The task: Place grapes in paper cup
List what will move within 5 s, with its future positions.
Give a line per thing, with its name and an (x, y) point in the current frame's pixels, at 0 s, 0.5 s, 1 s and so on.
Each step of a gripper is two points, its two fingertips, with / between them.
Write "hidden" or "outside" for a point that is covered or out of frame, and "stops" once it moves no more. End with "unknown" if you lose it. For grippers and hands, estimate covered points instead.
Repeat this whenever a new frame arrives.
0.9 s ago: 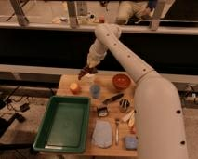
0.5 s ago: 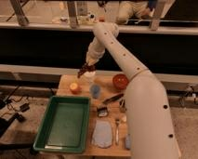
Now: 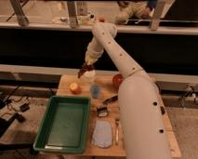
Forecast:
bunch of dark red grapes: (85, 69) (84, 69) (84, 69) (85, 69) (84, 70) (83, 72) (83, 74) stops
robot's right gripper: (88, 64)/(86, 62) (87, 64)/(85, 62) (87, 65)/(85, 62) (87, 64)/(86, 62) (86, 65)/(84, 63) (86, 67)/(84, 64) (85, 70)/(84, 67) (85, 71)/(84, 68) (86, 72)/(85, 69) (86, 72)/(85, 69) (88, 75)/(84, 66)

